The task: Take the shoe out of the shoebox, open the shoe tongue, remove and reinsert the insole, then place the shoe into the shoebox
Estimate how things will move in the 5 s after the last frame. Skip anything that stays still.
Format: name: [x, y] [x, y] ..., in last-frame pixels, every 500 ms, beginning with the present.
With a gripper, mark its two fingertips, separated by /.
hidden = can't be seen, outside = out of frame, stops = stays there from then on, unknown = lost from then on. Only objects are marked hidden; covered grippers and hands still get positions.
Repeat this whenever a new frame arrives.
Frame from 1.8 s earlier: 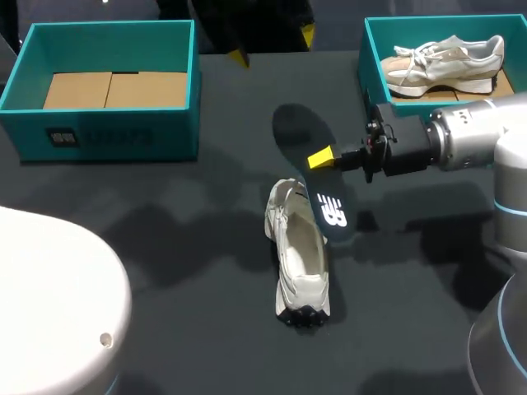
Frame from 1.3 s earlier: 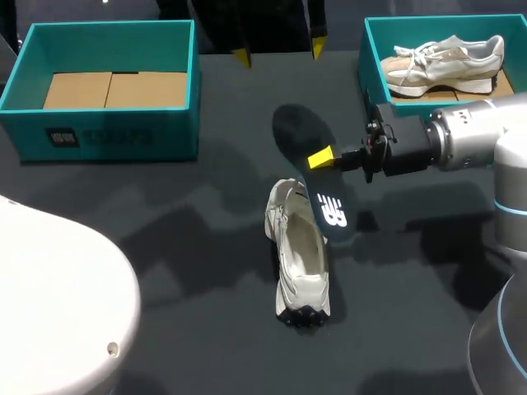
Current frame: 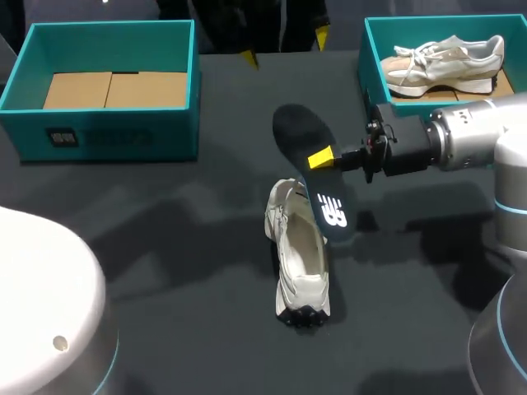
black insole with blue underside: [315, 170] [315, 170] [315, 170] [315, 170] [312, 168] [305, 170] [303, 171] [301, 171] [298, 173] [293, 181] [283, 208]
robot's left gripper: [316, 48]/[260, 66] [285, 75]/[236, 100] [267, 76]/[231, 112] [256, 101]/[230, 137] [268, 121]/[254, 160] [292, 130]/[285, 166] [307, 141]/[304, 159] [312, 144]/[310, 157] [311, 150]/[310, 152] [299, 153]/[298, 155] [291, 183]/[290, 186]
robot's right gripper: [308, 164]/[308, 165] [308, 164]/[308, 165] [308, 164]/[308, 165] [308, 164]/[308, 165] [306, 160]/[306, 162] [299, 162]/[299, 164] [296, 162]/[296, 164] [298, 161]/[298, 164] [301, 161]/[300, 167] [344, 168]/[337, 191] [356, 182]/[351, 198]

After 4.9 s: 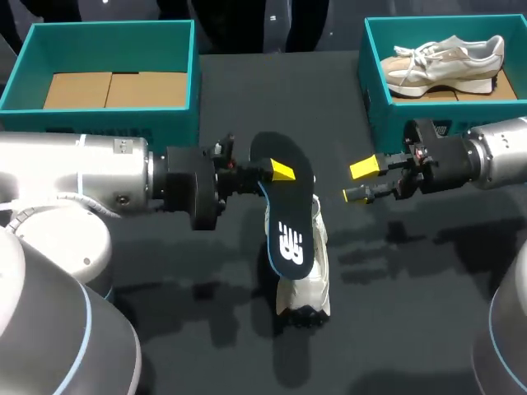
black insole with blue underside: [285, 205] [275, 220] [281, 242] [284, 253] [277, 253] [272, 254] [277, 256] [287, 253] [293, 253] [299, 251] [305, 250]
robot's left gripper: [293, 178]/[292, 180] [283, 197]/[282, 199] [291, 220]/[290, 223] [289, 234]/[288, 237] [279, 251]/[278, 255] [280, 254]/[280, 258] [287, 256]/[287, 259] [299, 254]/[299, 257] [304, 253]/[303, 257] [311, 252]/[311, 255] [320, 252]/[319, 255]
robot's right gripper: [350, 174]/[344, 195] [375, 199]/[373, 205] [394, 234]/[390, 222] [400, 249]/[399, 229] [386, 277]/[387, 246] [376, 287]/[376, 253] [345, 296]/[346, 256] [340, 292]/[342, 252] [342, 288]/[344, 247] stops

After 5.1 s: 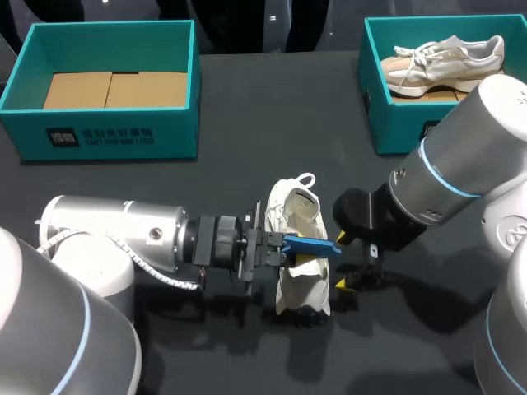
robot's left gripper: [320, 253]/[320, 256] [320, 253]/[320, 256] [317, 254]/[317, 257] [313, 251]/[313, 254] [311, 250]/[311, 253] [311, 248]/[311, 251] [314, 238]/[315, 256] [318, 235]/[318, 258] [315, 253]/[315, 256] [312, 250]/[312, 253] [316, 239]/[315, 259]

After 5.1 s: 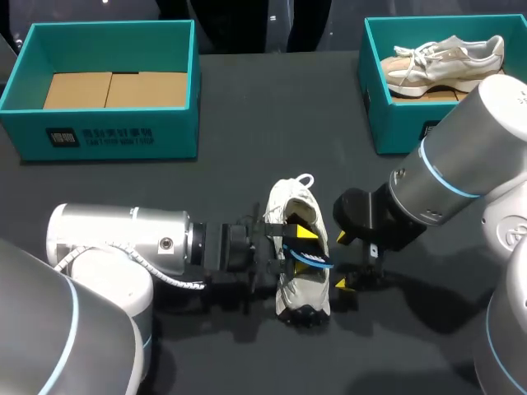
robot's left gripper: [317, 241]/[316, 261] [313, 254]/[313, 257] [316, 247]/[316, 254] [317, 253]/[316, 263] [314, 255]/[314, 257] [319, 247]/[317, 262] [309, 262]/[308, 266] [313, 260]/[311, 266] [304, 251]/[298, 266] [284, 245]/[276, 259] [267, 230]/[256, 242]
robot's right gripper: [341, 288]/[341, 247] [341, 288]/[341, 247] [341, 288]/[341, 247] [341, 288]/[341, 247] [341, 288]/[341, 247] [341, 288]/[341, 247] [341, 288]/[341, 247] [341, 288]/[341, 247] [348, 287]/[349, 247] [393, 279]/[393, 241] [417, 275]/[416, 236]

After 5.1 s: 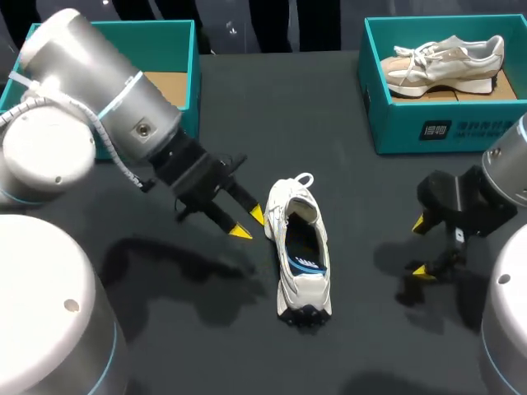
robot's left gripper: [262, 227]/[252, 237] [237, 222]/[237, 222] [249, 224]/[249, 224] [279, 240]/[279, 240] [300, 264]/[300, 264] [306, 275]/[306, 275] [299, 289]/[299, 289] [302, 288]/[302, 288] [310, 288]/[310, 288] [303, 293]/[303, 293] [310, 283]/[310, 283]
robot's right gripper: [418, 276]/[417, 237] [418, 276]/[417, 237] [431, 275]/[432, 237] [440, 278]/[441, 240] stops

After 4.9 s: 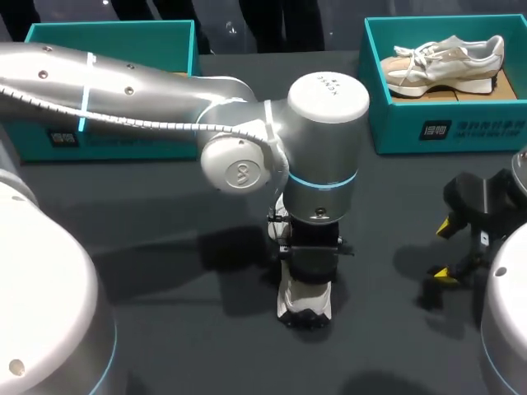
robot's left gripper: [306, 288]/[306, 288] [312, 280]/[312, 280] [303, 295]/[303, 295] [313, 282]/[313, 282] [305, 256]/[305, 256] [315, 250]/[297, 250] [329, 247]/[292, 247] [330, 237]/[290, 239] [323, 224]/[287, 227] [312, 191]/[277, 194] [300, 173]/[278, 175]

